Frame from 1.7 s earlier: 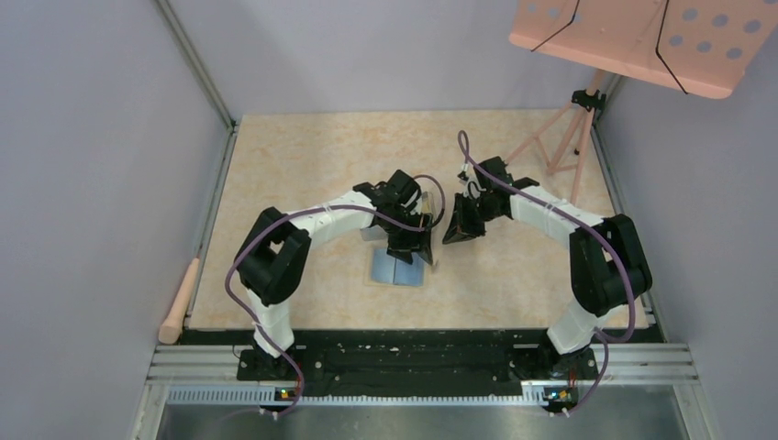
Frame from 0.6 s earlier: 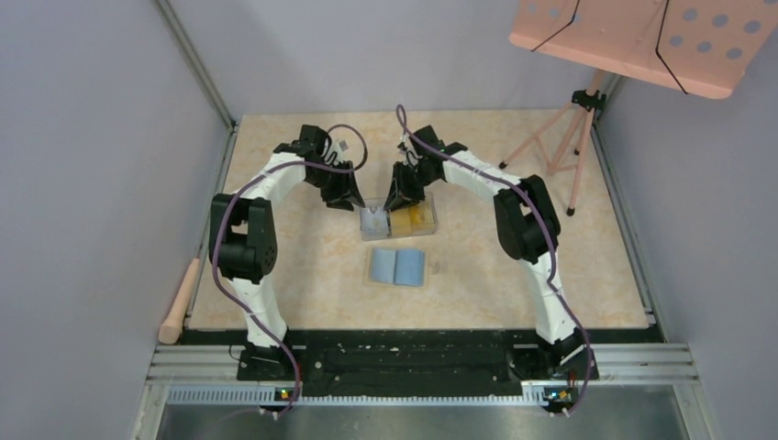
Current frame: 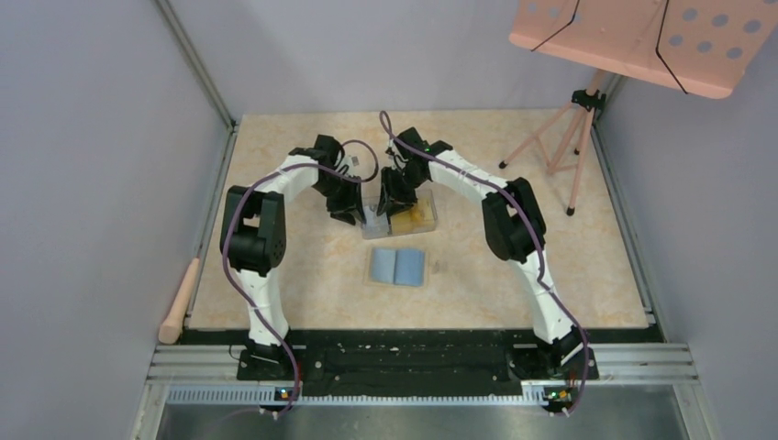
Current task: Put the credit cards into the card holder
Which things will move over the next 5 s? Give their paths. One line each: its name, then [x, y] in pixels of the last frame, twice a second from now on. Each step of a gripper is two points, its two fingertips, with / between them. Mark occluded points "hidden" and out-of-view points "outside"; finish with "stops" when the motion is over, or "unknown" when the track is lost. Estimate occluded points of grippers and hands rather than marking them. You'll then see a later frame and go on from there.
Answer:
silver credit card: [374, 221] [374, 220] [375, 219] [376, 218] [377, 217] [380, 212] [385, 206] [386, 198] [387, 194] [390, 195] [391, 205]
robot's left gripper: [355, 223]/[364, 221] [360, 223]/[364, 222] [364, 223]/[364, 223] [364, 223]/[364, 223] [364, 223]/[364, 223] [361, 210]/[373, 207] [361, 204]/[370, 196] [371, 206]/[378, 196] [377, 195]/[381, 185] [383, 193]/[384, 188] [388, 196]/[388, 196]
robot's right gripper: [378, 215]/[387, 216] [379, 217]/[389, 218] [383, 223]/[383, 223] [385, 221]/[385, 221] [385, 218]/[385, 218] [384, 201]/[384, 201] [393, 201]/[393, 201] [397, 190]/[397, 190] [395, 192]/[396, 192] [397, 195]/[397, 195] [398, 200]/[398, 200]

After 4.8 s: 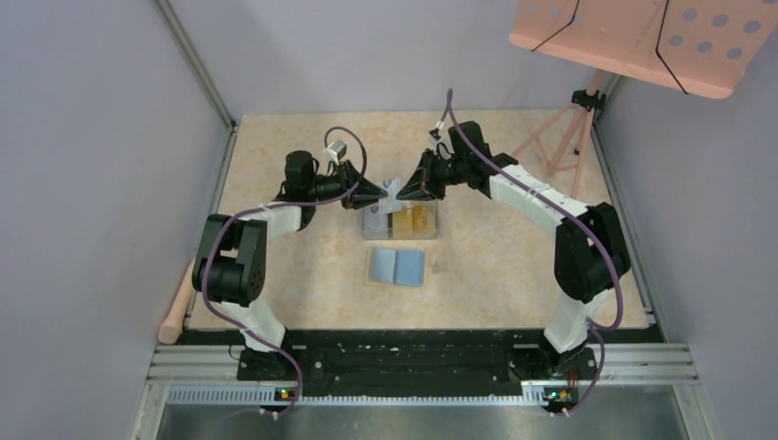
silver credit card: [390, 196] [392, 223] [393, 250] [393, 269] stops
robot's left gripper: [386, 196]/[387, 193] [389, 207]/[389, 207] [393, 264]/[393, 264] [394, 272]/[394, 272] [393, 262]/[393, 262] [391, 260]/[391, 260] [393, 263]/[393, 263] [400, 269]/[400, 269] [386, 265]/[386, 265] [389, 266]/[389, 266] [397, 266]/[397, 266]
robot's right gripper: [397, 197]/[397, 197] [402, 208]/[405, 210] [424, 253]/[432, 256] [430, 266]/[438, 268] [431, 269]/[437, 270] [431, 269]/[436, 271] [430, 270]/[435, 271] stops

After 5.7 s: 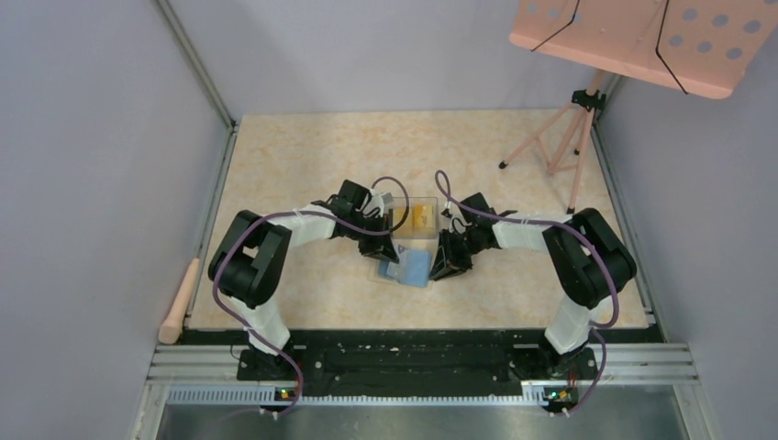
silver credit card: [397, 263] [400, 261] [400, 262] [399, 266] [405, 266] [403, 267] [403, 266] [412, 267] [417, 267] stops
robot's left gripper: [398, 261]/[398, 261] [400, 260]/[400, 260] [404, 261]/[404, 261] [397, 265]/[397, 265] [406, 266]/[406, 266] [401, 264]/[413, 263] [397, 269]/[411, 269] [408, 268]/[420, 268] [412, 267]/[426, 267] [378, 266]/[397, 263] [376, 270]/[392, 264]

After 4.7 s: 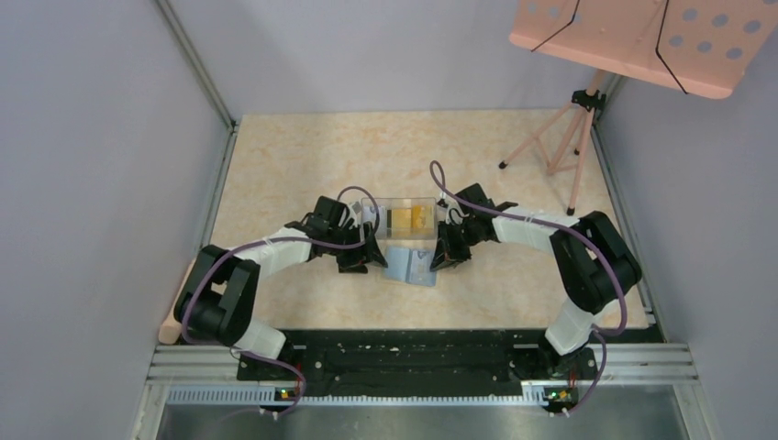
beige card holder with blue sleeves: [410, 266] [412, 265] [418, 265] [419, 265] [420, 264] [421, 264] [429, 263] stops
robot's left gripper: [368, 271]/[387, 265] [381, 267]/[395, 262] [412, 259]/[420, 256] [390, 257]/[404, 253] [383, 266]/[397, 259] [397, 265]/[409, 261] [420, 256]/[429, 254] [430, 263]/[438, 262] [434, 266]/[434, 266] [424, 260]/[424, 260] [419, 264]/[419, 264]
robot's right gripper: [431, 269]/[431, 269] [432, 271]/[433, 271] [433, 271]/[433, 271] [438, 270]/[438, 270] [452, 270]/[452, 270] [451, 271]/[451, 271] [450, 271]/[451, 271] [454, 269]/[454, 269] [450, 256]/[450, 256] [449, 262]/[449, 263] [454, 253]/[454, 253]

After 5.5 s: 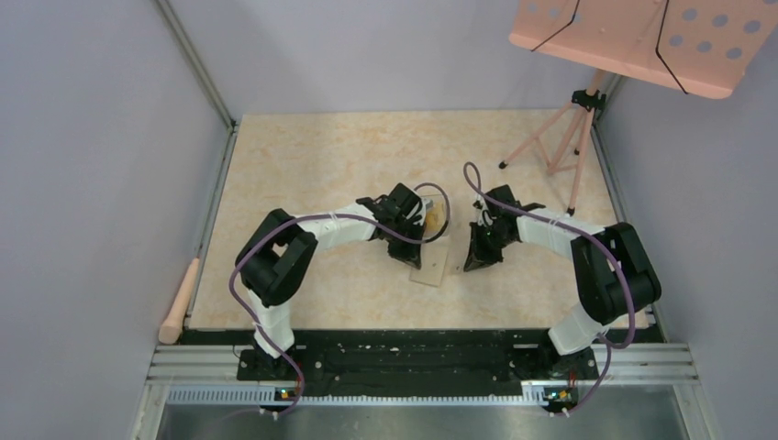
beige card holder with blue sleeves: [429, 265] [429, 265] [429, 265] [429, 265] [428, 264] [428, 264] [421, 271] stops
clear plastic card tray: [411, 218] [412, 218] [412, 218] [412, 217] [413, 214] [430, 188] [428, 183] stops
robot's left gripper: [420, 267]/[420, 267] [421, 268]/[421, 268] [421, 269]/[421, 269] [413, 264]/[421, 265] [404, 245]/[411, 244] [423, 214]/[430, 213] [408, 231]/[417, 230] [391, 259]/[400, 258] [397, 269]/[406, 269] [406, 275]/[411, 275] [407, 275]/[410, 275]
robot's right gripper: [466, 268]/[466, 268] [463, 273]/[463, 273] [455, 269]/[455, 269] [451, 253]/[454, 254] [445, 247]/[454, 250] [443, 248]/[453, 251] [443, 257]/[443, 257] [429, 266]/[430, 266] [437, 254]/[442, 255] [455, 274]/[455, 274] [444, 276]/[444, 276]

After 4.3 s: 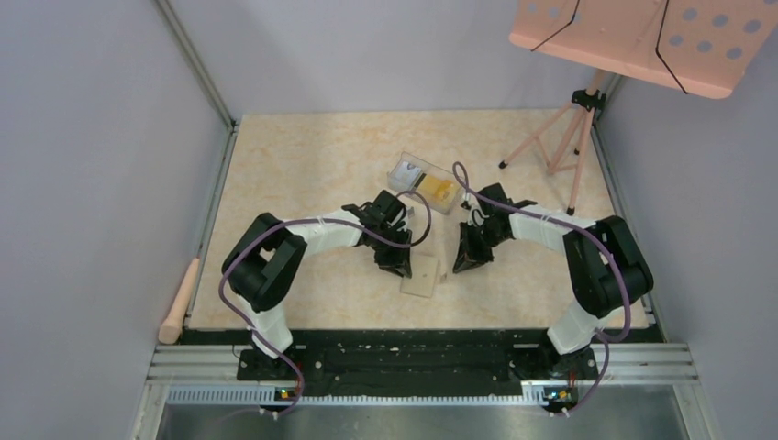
robot's left gripper: [405, 275]/[410, 275] [407, 275]/[410, 275] [407, 275]/[410, 275] [411, 263]/[422, 264] [425, 268]/[436, 268] [434, 277]/[443, 276] [438, 277]/[444, 276] [440, 274]/[440, 274] [431, 270]/[431, 270] stops
robot's right gripper: [455, 270]/[455, 270] [446, 277]/[446, 277] [438, 276]/[438, 276] [433, 264]/[433, 264] stops

